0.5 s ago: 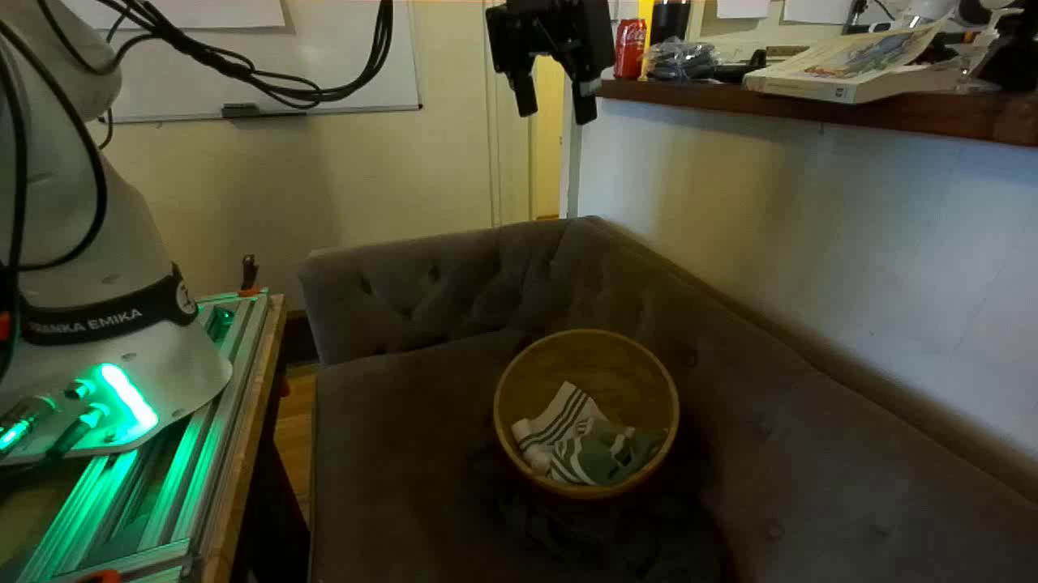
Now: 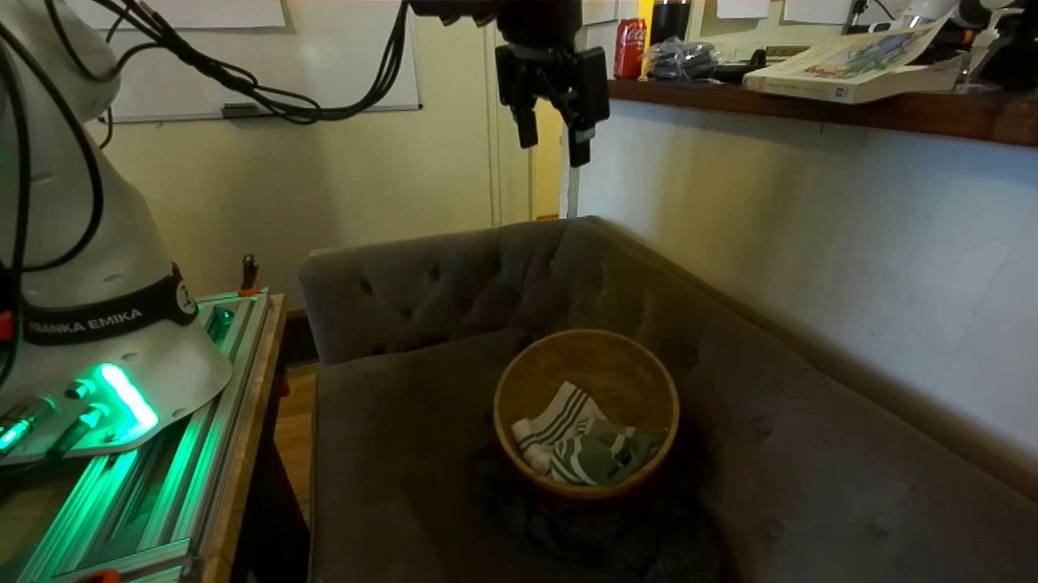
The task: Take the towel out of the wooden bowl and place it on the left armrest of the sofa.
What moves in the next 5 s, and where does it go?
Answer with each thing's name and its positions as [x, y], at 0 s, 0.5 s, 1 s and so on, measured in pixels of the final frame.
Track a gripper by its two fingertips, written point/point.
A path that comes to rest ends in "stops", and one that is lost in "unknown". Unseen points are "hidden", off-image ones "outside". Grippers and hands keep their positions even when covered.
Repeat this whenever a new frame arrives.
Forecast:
green and white striped towel: [582, 442] [582, 442] [582, 442] [582, 442] [582, 442] [582, 442] [582, 442] [582, 445] [582, 437] [553, 376] [526, 317]
gripper: [581, 165]/[534, 149] [597, 265]/[560, 235] [608, 377]/[573, 336] [613, 391]/[575, 351] [597, 432]/[555, 394] [620, 452]/[575, 417] [633, 466]/[590, 435] [624, 475]/[605, 461] [601, 443]/[598, 440] [565, 344]/[562, 341] [505, 272]/[502, 270]

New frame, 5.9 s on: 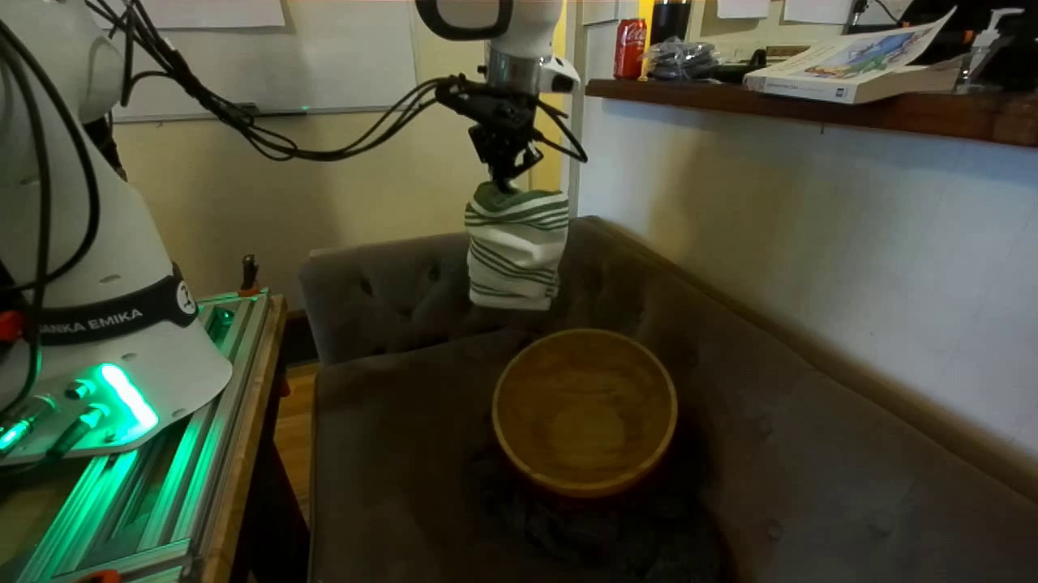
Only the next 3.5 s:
green and white striped towel: [516, 245] [489, 214] [464, 188] [414, 210] [410, 225] [439, 218] [462, 220] [465, 220]
gripper: [502, 195]/[499, 193] [458, 122]/[454, 120] [455, 126]/[451, 124] [399, 145]/[395, 143] [413, 166]/[410, 165] [453, 164]/[450, 163] [496, 168]/[484, 166] [550, 162]/[518, 164]

